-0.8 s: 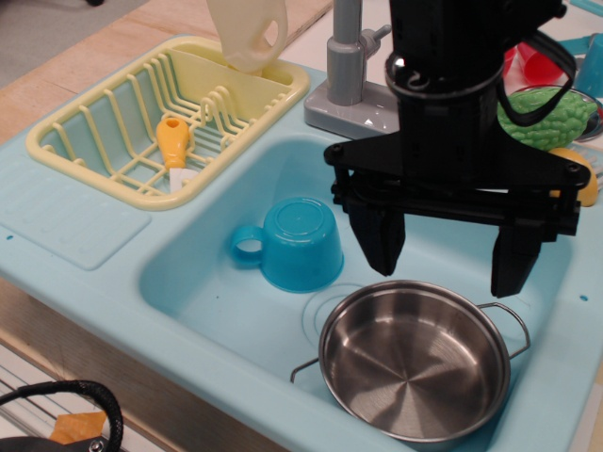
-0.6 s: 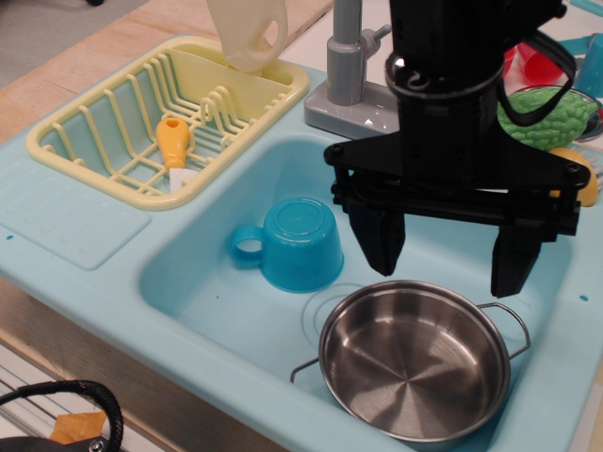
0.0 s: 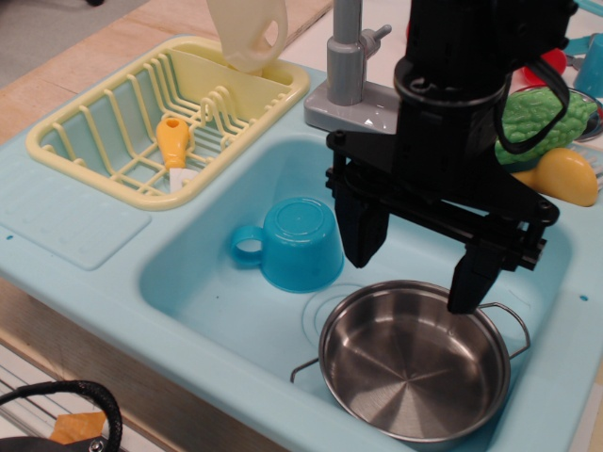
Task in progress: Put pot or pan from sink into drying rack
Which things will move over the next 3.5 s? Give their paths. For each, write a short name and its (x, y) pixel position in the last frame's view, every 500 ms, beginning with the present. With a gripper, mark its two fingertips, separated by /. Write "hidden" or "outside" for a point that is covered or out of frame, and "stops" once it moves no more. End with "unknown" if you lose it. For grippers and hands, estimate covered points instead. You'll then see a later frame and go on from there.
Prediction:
silver two-handled pot: (415, 364) (415, 364) (415, 364) (422, 360) (423, 347) (354, 252) (244, 157) (161, 71)
black robot gripper: (359, 266)/(459, 312) (323, 295)/(411, 339) (321, 312)/(394, 348) (331, 330)/(362, 347) (328, 323)/(346, 331) (249, 241)/(270, 249) (151, 174)/(169, 180) (76, 99)/(91, 103)

